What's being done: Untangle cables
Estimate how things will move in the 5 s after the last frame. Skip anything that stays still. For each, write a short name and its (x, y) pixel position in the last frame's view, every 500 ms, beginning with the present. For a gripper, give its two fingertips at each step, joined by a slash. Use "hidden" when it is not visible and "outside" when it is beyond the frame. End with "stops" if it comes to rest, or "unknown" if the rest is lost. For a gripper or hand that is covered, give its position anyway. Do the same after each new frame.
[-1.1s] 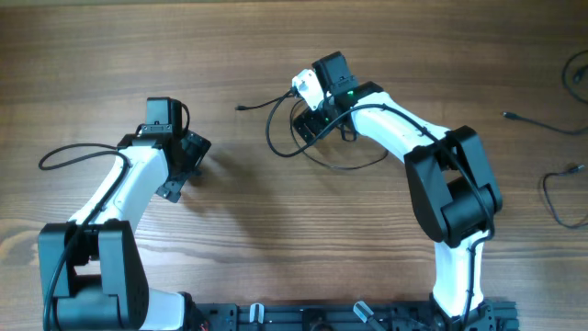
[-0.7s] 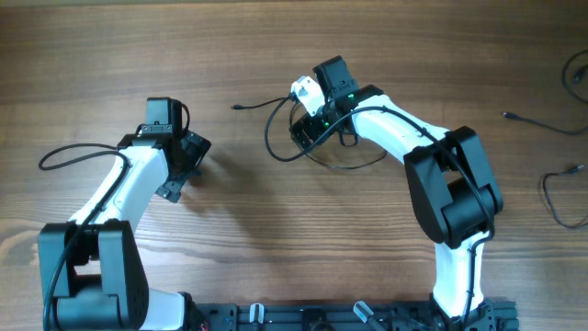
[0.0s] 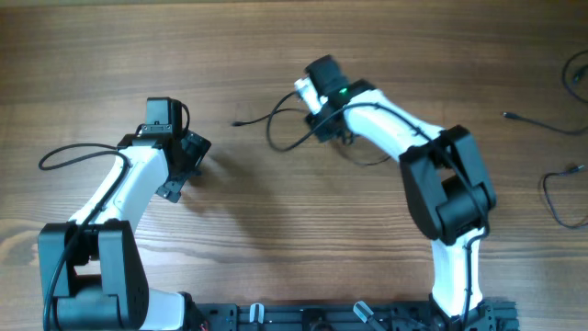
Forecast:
thin black cable: (329, 133) (423, 60) (461, 50) (462, 53) (468, 54) stops
robot's right gripper: (328, 124)/(329, 123) (455, 9)/(455, 9) (451, 29)/(492, 29) (426, 59)/(454, 84) (417, 27)/(418, 70) (431, 79)/(462, 107) (459, 137)/(510, 154) (443, 185)/(486, 202) (451, 182)/(491, 206) (451, 182)/(491, 205) (436, 167)/(479, 178)

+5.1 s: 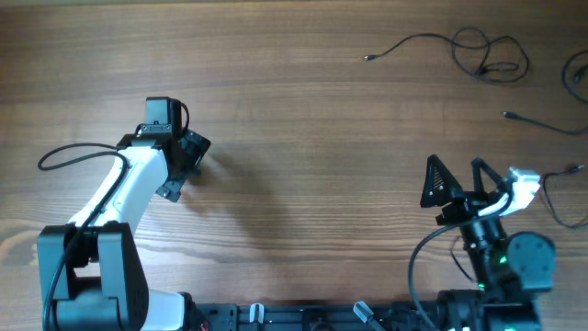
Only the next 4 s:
robot's left gripper: (176, 186)/(199, 150) (176, 186)/(199, 150) (176, 186)/(199, 150) (176, 186)/(199, 150) (171, 162)/(194, 123) (142, 201)/(173, 176) (148, 177)/(191, 169) (170, 174)/(217, 177) (173, 172)/(222, 181)
robot's right gripper: (433, 156)/(475, 159) (435, 165)/(474, 173) (429, 167)/(478, 168) stops

